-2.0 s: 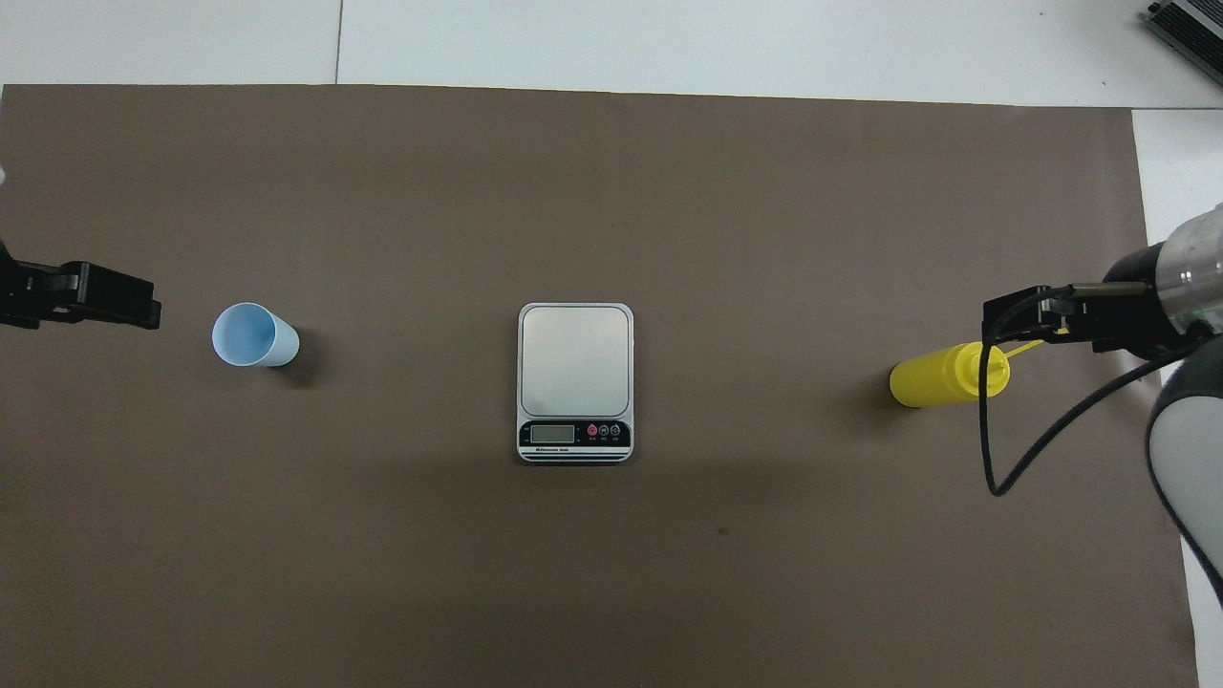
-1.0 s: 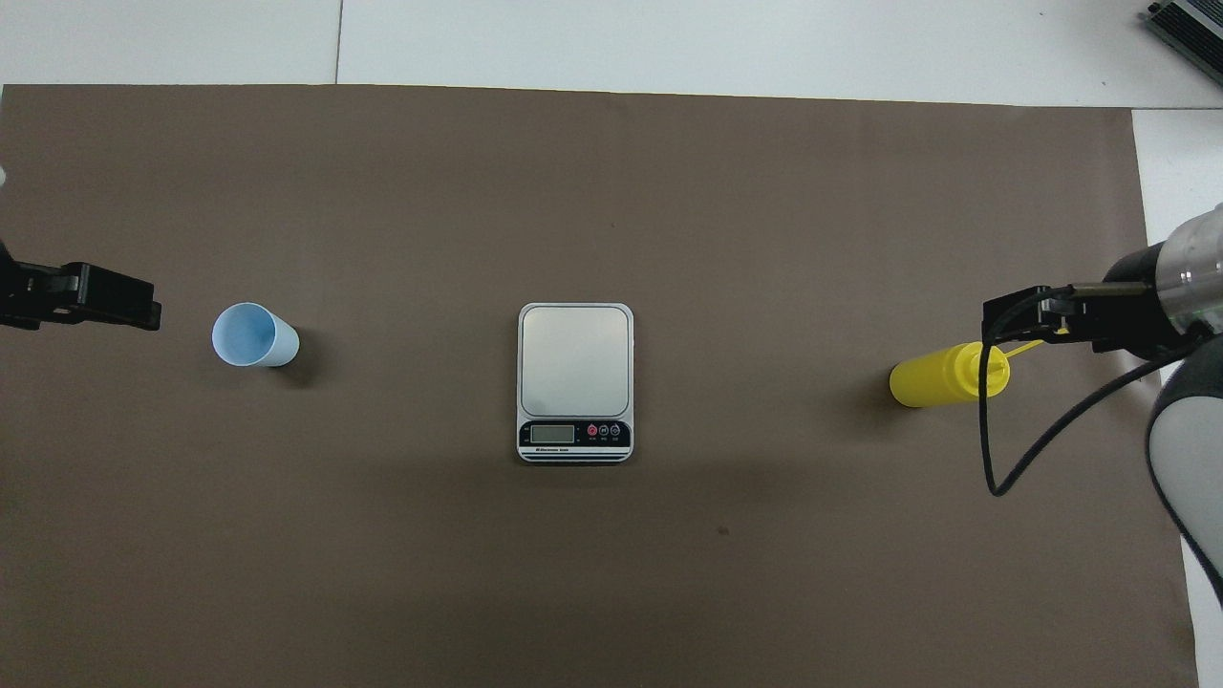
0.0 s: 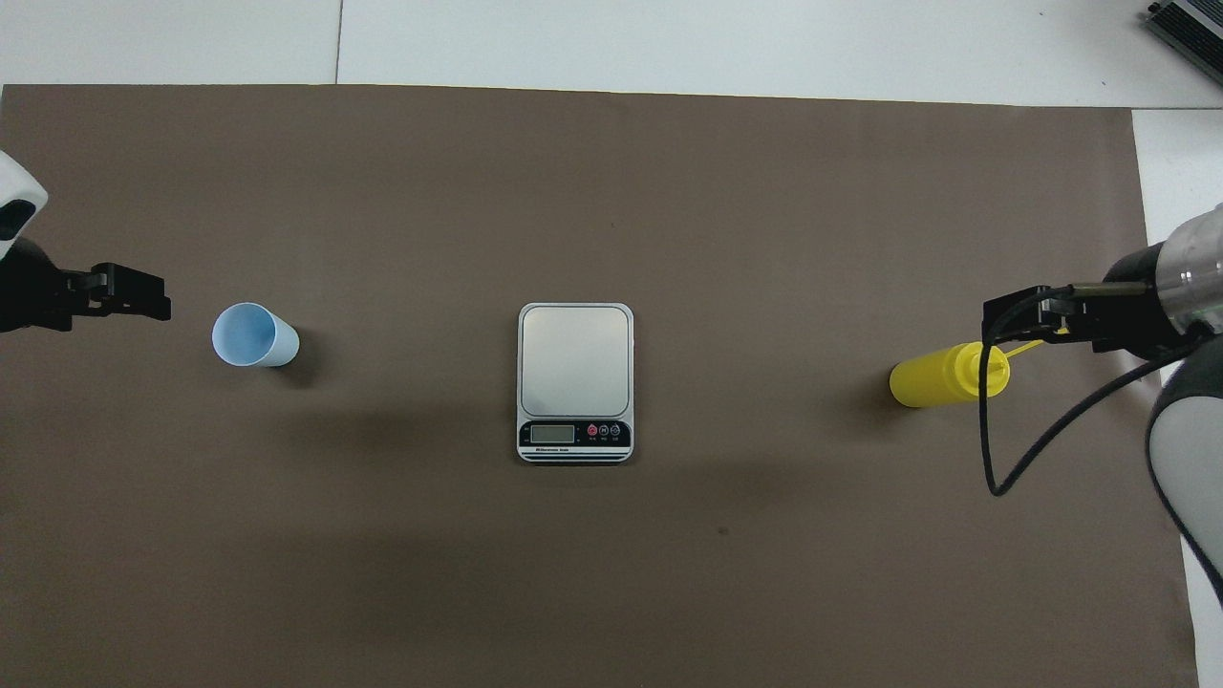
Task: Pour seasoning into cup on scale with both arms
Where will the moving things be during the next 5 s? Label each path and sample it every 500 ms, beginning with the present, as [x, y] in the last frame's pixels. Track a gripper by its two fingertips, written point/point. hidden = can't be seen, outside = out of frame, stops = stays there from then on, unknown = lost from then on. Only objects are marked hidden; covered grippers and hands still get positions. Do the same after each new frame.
light blue cup: [254, 336] [254, 336] [254, 336] [254, 336] [250, 334] [225, 305] [264, 281] [403, 291] [489, 297] [546, 318] [560, 339]
robot's left gripper: [159, 306]/[65, 317] [207, 308]/[128, 321] [236, 319]/[164, 334] [250, 334]/[187, 347] [229, 340]/[220, 341] [190, 306]/[187, 306] [214, 280]/[210, 281] [378, 296]/[374, 297] [468, 304]/[464, 305] [523, 331]/[520, 332] [543, 353]/[540, 354]

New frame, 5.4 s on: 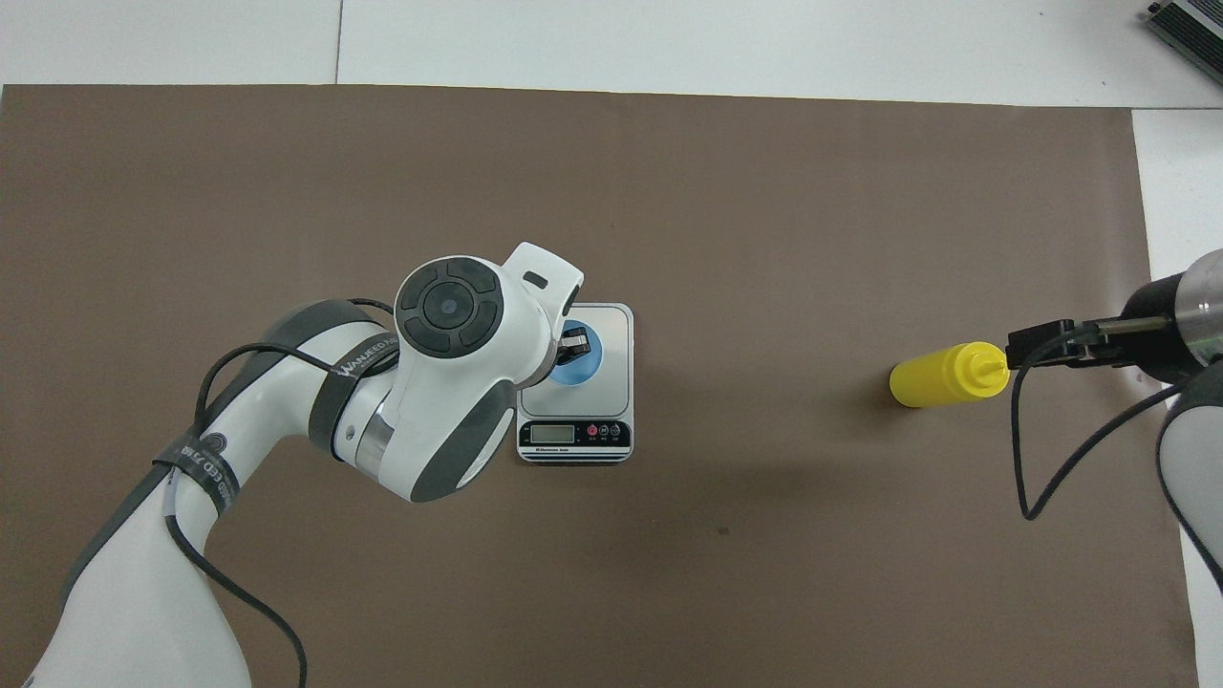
yellow squeeze bottle: [948, 376] [948, 376] [948, 376] [948, 376] [948, 376] [948, 376] [947, 376] [943, 372] [933, 366] [923, 360] [914, 352]
robot's left gripper: [544, 357]/[541, 358] [546, 359]/[543, 360] [568, 353]/[521, 367] [491, 305]/[411, 326] [326, 313]/[230, 318] [209, 325]/[104, 322] [145, 321]/[39, 320] [147, 332]/[43, 328] [137, 334]/[29, 328] [135, 341]/[25, 335] [144, 345]/[36, 339]
robot's right gripper: [1114, 353]/[1015, 355] [1114, 348]/[1020, 361] [1112, 342]/[1034, 371] [1092, 345]/[1033, 389] [1056, 360]/[1014, 412] [1004, 359]/[966, 411] [957, 348]/[920, 401] [940, 343]/[904, 396] [928, 335]/[891, 388] [919, 330]/[880, 382] [905, 326]/[869, 376]

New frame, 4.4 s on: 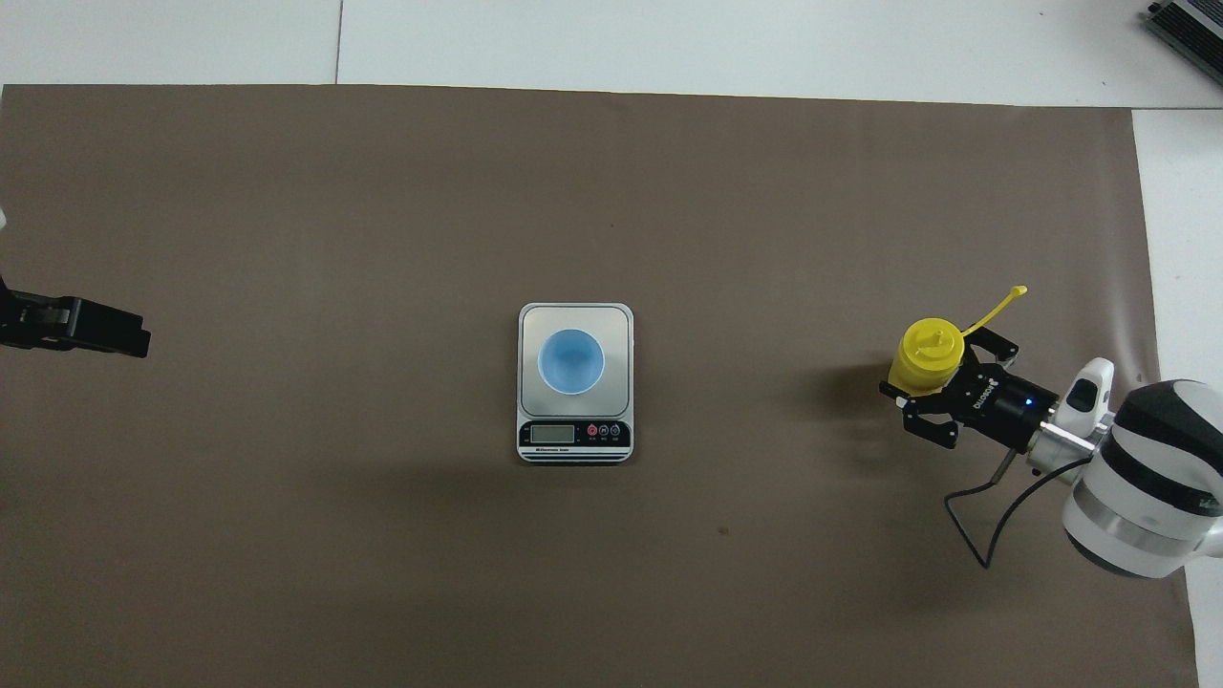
yellow squeeze bottle: [925, 361] [915, 355] [906, 331] [882, 299] [842, 271] [810, 259] [788, 247] [790, 225] [792, 212] [777, 216] [754, 227]
robot's right gripper: [921, 330]/[881, 382] [908, 328]/[872, 378] [891, 309]/[869, 340] [858, 270]/[836, 298] [829, 246]/[807, 274] [798, 239]/[775, 268] [786, 220]/[763, 251] [791, 193]/[771, 226] [799, 176]/[782, 212] [778, 183]/[765, 221] [760, 193]/[755, 231]

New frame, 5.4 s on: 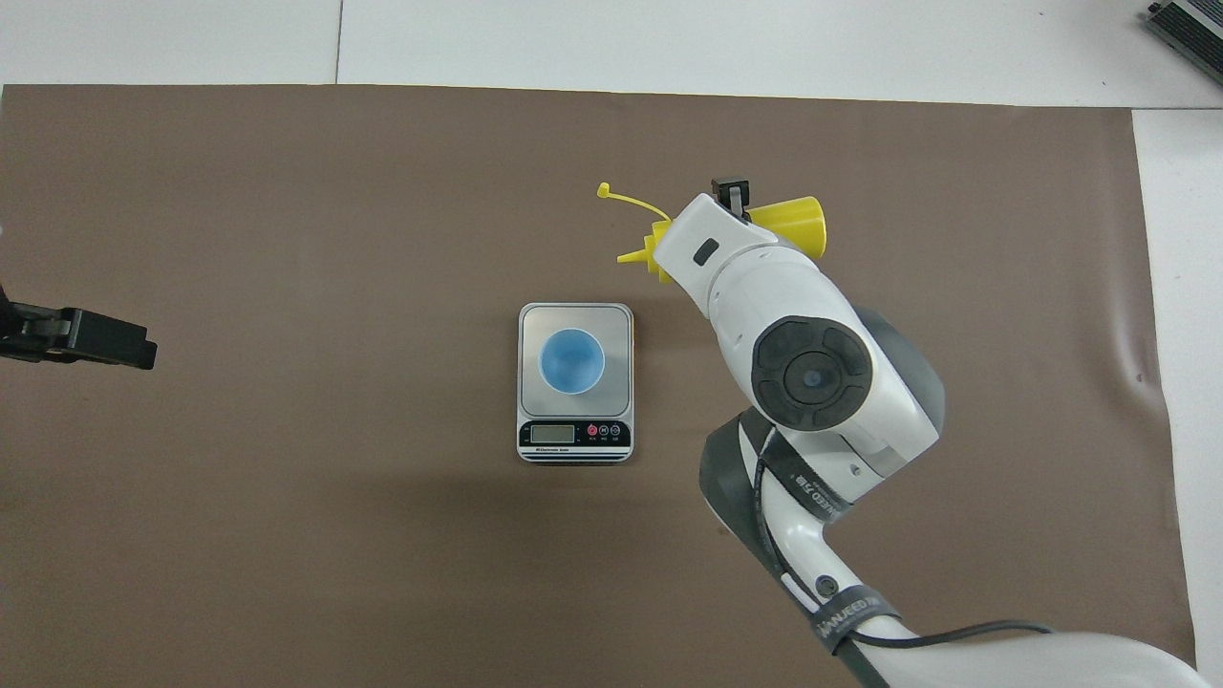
yellow squeeze bottle: [734, 239] [704, 261] [689, 281] [685, 295] [680, 297] [680, 295] [682, 289] [688, 275] [686, 272] [699, 260] [765, 238]
robot's right gripper: [723, 209]/[725, 247] [696, 228]/[705, 263] [669, 260]/[684, 291] [666, 268]/[683, 298] [662, 271]/[679, 300] [662, 270]/[680, 300] [661, 263]/[678, 294] [673, 248]/[681, 282] [682, 238]/[678, 275] [701, 237]/[686, 274] [772, 208]/[756, 246]

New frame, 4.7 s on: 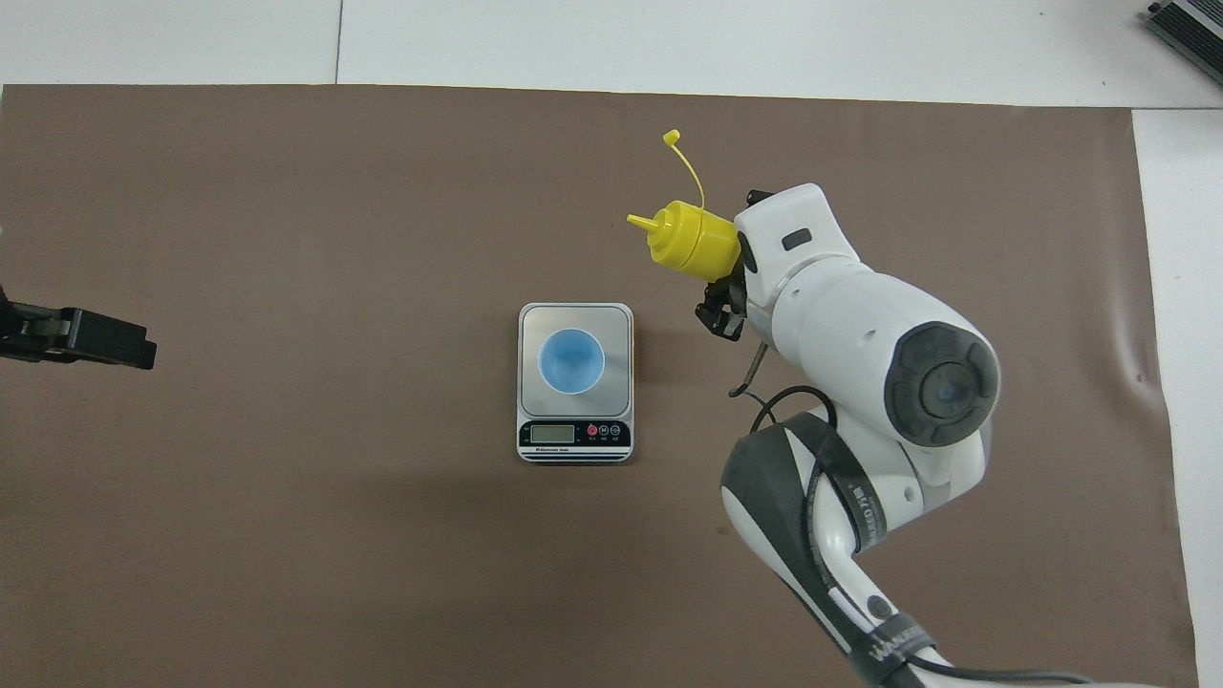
yellow squeeze bottle: [711, 250] [806, 229] [910, 227] [947, 249] [965, 273] [965, 285] [954, 296] [954, 304] [963, 310] stops
robot's right gripper: [729, 225]/[712, 262] [806, 205]/[792, 244] [890, 205]/[873, 242] [934, 228]/[912, 257] [938, 246]/[917, 275] [943, 252]/[923, 279] [957, 249]/[915, 300] [953, 268]/[912, 321] [1019, 296]/[978, 355] [1102, 298]/[1065, 366] [1187, 288]/[1153, 363]

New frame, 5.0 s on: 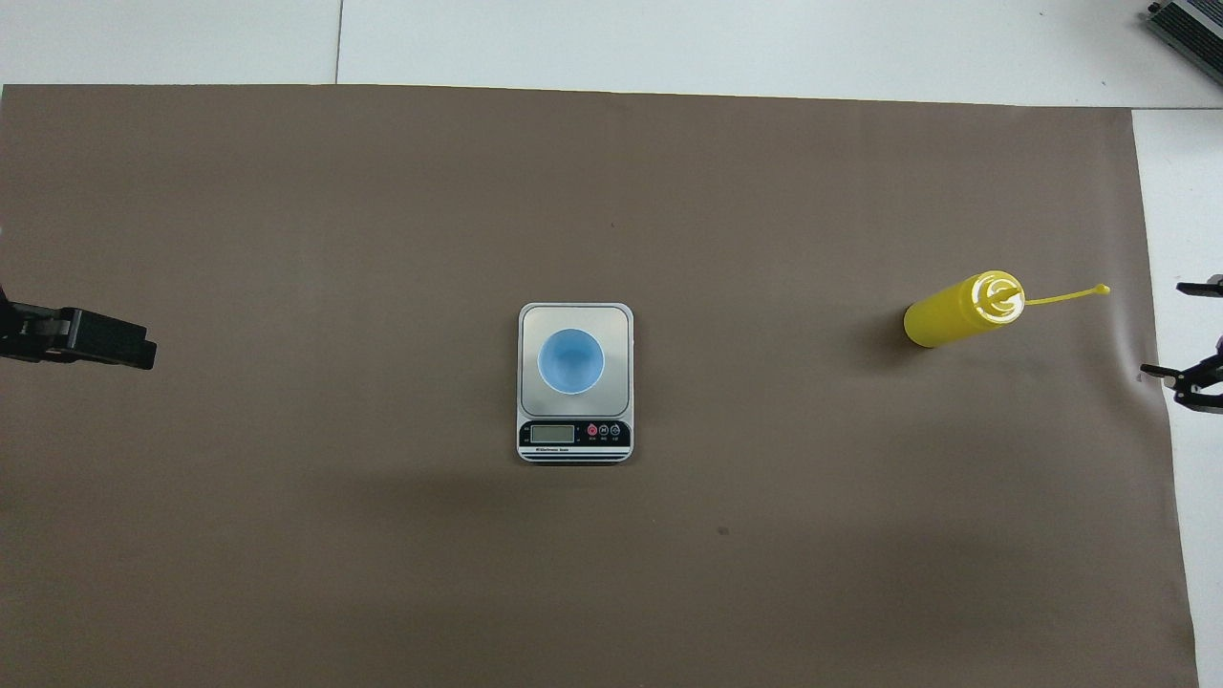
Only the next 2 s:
robot's right gripper: [1187, 288]/[1153, 363] [1169, 293]/[1112, 348] [1132, 276]/[1043, 294] [1122, 277]/[1017, 271] [1114, 291]/[1013, 283]

